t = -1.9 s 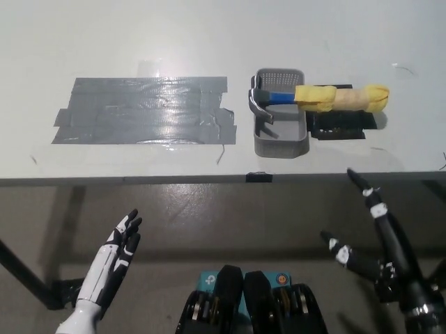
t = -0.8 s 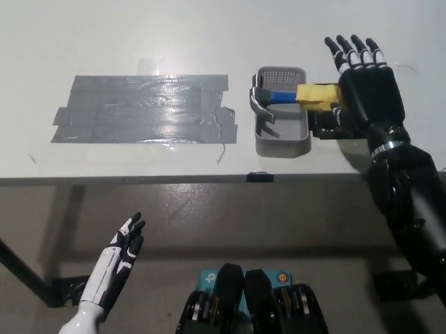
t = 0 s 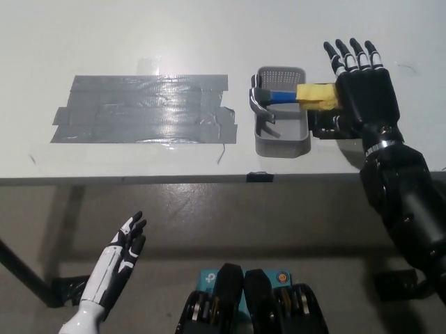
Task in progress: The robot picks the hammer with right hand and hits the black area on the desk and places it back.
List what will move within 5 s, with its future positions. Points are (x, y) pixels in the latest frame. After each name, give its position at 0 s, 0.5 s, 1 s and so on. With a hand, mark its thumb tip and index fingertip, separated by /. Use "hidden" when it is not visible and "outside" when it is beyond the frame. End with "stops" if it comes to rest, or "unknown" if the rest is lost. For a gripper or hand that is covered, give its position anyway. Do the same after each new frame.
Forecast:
claw hammer with yellow-wrapped blue handle: (322, 98) (322, 98) (322, 98) (322, 99) (324, 99) (326, 87) (354, 66) (392, 76) (407, 95) (408, 91) (400, 51)
left white robot hand: (143, 236)/(140, 213) (143, 233)/(141, 209) (144, 231)/(142, 207) (145, 229)/(143, 205) (144, 227)/(144, 202) (144, 226)/(144, 201) (144, 226)/(144, 202) (145, 226)/(144, 202) (146, 224)/(144, 200) (148, 222)/(144, 197) (149, 220)/(143, 194)
right black robot hand: (336, 117)/(326, 44) (333, 122)/(322, 52) (330, 124)/(320, 58) (328, 121)/(321, 78) (329, 118)/(320, 81) (331, 108)/(321, 51) (348, 89)/(348, 44) (391, 97)/(387, 51) (409, 116)/(398, 75) (415, 113)/(406, 74) (413, 74)/(399, 33)

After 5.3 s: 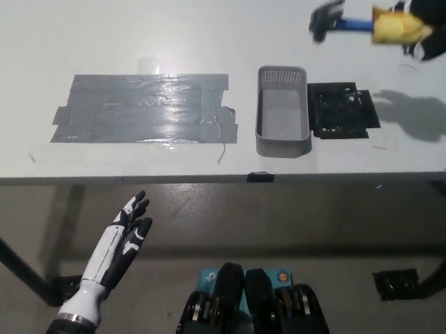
claw hammer with yellow-wrapped blue handle: (396, 27) hidden (405, 104) (395, 127) (408, 86) (399, 83) (378, 113) stops
left white robot hand: (149, 219)/(143, 193) (152, 219)/(142, 191) (151, 218)/(144, 190) (149, 218)/(143, 190) (150, 219)/(143, 190) (151, 219)/(144, 189) (153, 220)/(145, 189) (153, 221)/(145, 190) (148, 216)/(146, 189) (147, 208)/(147, 184) (144, 222)/(145, 197)
right black robot hand: (411, 51)/(395, 8) outside (413, 131)/(408, 90) (410, 145)/(399, 112) (418, 105)/(406, 70) (400, 102)/(393, 65) (372, 123)/(372, 80) (376, 89)/(380, 37) outside (344, 145)/(388, 81) (309, 251)/(346, 171)

